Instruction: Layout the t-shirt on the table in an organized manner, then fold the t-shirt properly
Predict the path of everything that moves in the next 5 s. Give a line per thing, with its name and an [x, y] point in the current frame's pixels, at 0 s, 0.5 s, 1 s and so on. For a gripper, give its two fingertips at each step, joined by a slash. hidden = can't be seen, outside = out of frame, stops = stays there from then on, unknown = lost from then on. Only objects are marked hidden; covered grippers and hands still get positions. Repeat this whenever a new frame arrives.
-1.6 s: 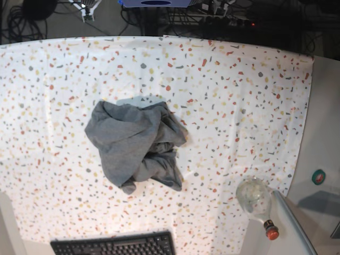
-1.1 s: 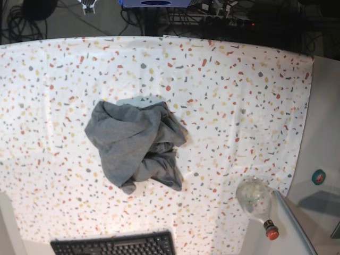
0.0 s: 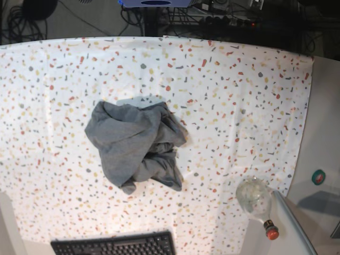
grey t-shirt: [136, 143] [136, 143] [136, 143] [136, 143] [136, 143] [132, 144] [127, 144] [130, 144] [136, 139] [134, 132] [121, 135]
robot's left gripper: outside [275, 43]/[275, 43] [270, 67]/[270, 67] [291, 86]/[278, 89] [305, 80]/[293, 84] [303, 81]/[291, 85] [283, 86]/[271, 90] [251, 126]/[237, 128] [313, 98]/[303, 103] [313, 95]/[303, 101] [304, 103]/[294, 107]
robot's right gripper: outside [60, 23]/[60, 23] [55, 108]/[53, 107] [126, 187]/[107, 189] [129, 197]/[110, 200] [121, 187]/[119, 187] [70, 184]/[68, 183] [59, 182]/[58, 182] [164, 123]/[163, 124] [135, 61]/[134, 62] [57, 125]/[55, 125]

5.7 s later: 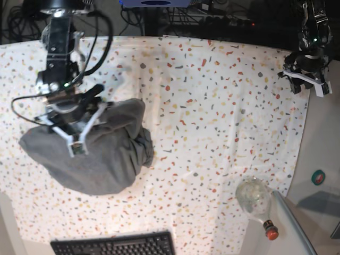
grey t-shirt: [93, 149] [93, 149] [93, 149] [92, 141] [71, 125] [53, 115] [50, 116] [45, 111] [40, 108] [38, 110] [37, 110]
robot's left gripper: [308, 88]/[298, 92] [308, 88]/[297, 93] [309, 89]/[298, 93] [283, 97]/[272, 100] [263, 98]/[263, 98] [264, 100]/[263, 100] [266, 99]/[247, 101] [191, 110]/[171, 104] [95, 130]/[76, 119] [157, 135]/[138, 131] [265, 101]/[246, 102]
robot's right gripper: [86, 135]/[65, 137] [123, 112]/[106, 107] [119, 126]/[105, 118] [90, 105]/[89, 105] [2, 116]/[2, 116] outside [24, 97]/[10, 86] [24, 86]/[24, 85] outside outside [37, 142]/[22, 141]

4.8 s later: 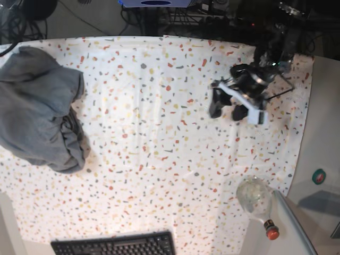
grey t-shirt: [37, 110] [37, 110] [37, 110] [80, 116] [105, 119] [101, 118] [100, 119] [99, 120] [106, 122] stops
robot's left gripper: [242, 116]/[223, 115] [265, 99]/[246, 100] [265, 99]/[246, 100] [270, 101]/[252, 102] [273, 96]/[255, 98] [273, 98]/[255, 100] [275, 98]/[257, 100] [275, 98]/[257, 100] [275, 99]/[258, 101] [257, 107]/[238, 107] [199, 128]/[180, 128]
robot's right gripper: outside [63, 154]/[45, 153] [75, 143]/[59, 145] [136, 142]/[133, 143] [105, 178]/[102, 179] [89, 164]/[68, 166] [171, 116]/[155, 125] [163, 122]/[162, 123] [146, 166]/[145, 166] [138, 151]/[130, 152] [95, 140]/[74, 141]

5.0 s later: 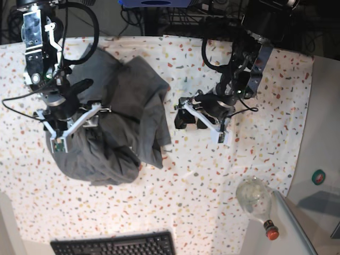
grey t-shirt: [104, 120] [104, 120] [104, 120] [116, 115] [135, 110] [135, 110] [125, 106] [117, 108] [108, 163] [77, 228] [92, 181]
robot's left gripper: [199, 128]/[180, 128] [182, 144]/[164, 146] [176, 143]/[171, 144] [225, 128]/[224, 128] [262, 111]/[261, 111] [260, 103]/[259, 104] [261, 106]/[260, 107] [263, 111]/[262, 111] [248, 165]/[247, 165] outside [225, 173]/[224, 173]
robot's right gripper: [95, 140]/[74, 141] [85, 131]/[65, 130] [35, 123]/[18, 116] [50, 89]/[34, 85] [69, 81]/[55, 76] [100, 87]/[84, 86] [56, 73]/[55, 73] [21, 78]/[21, 78] outside outside outside

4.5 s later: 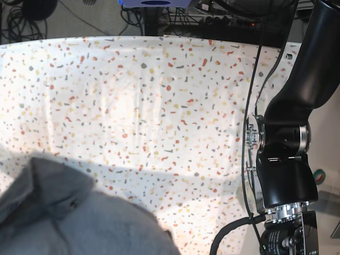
grey t-shirt: [77, 228] [92, 181] [104, 143] [110, 129] [110, 138] [105, 185] [96, 228] [98, 186] [103, 153] [106, 153] [109, 153]
robot's left gripper: outside [225, 173]/[224, 173] [227, 96]/[226, 96] [242, 73]/[241, 73] [243, 71]/[242, 72] [240, 185]/[240, 185] outside [238, 151]/[237, 152] [245, 92]/[244, 92] [252, 92]/[251, 92] [246, 128]/[245, 128]
robot's right gripper: outside outside outside outside outside outside outside outside outside outside [1, 134]/[1, 134]

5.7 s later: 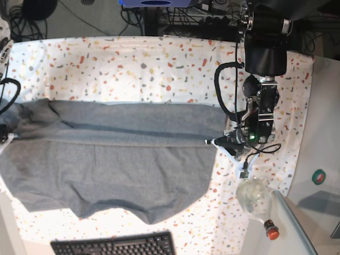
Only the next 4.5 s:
grey t-shirt: [106, 155] [105, 156] [105, 156] [105, 156] [105, 156] [107, 155] [115, 150] [129, 143] [133, 141] [133, 141]
robot's left gripper: [230, 153]/[229, 153] [228, 164]/[207, 162] [266, 142]/[243, 150] [247, 97]/[247, 97] [241, 103]/[216, 116] [224, 120]/[214, 126] [245, 102]/[244, 102] [257, 100]/[256, 100] stops
robot's right gripper: [5, 145]/[5, 145] [10, 147]/outside outside outside outside outside outside [12, 95]/outside [9, 102]/outside [19, 104]/[8, 106]

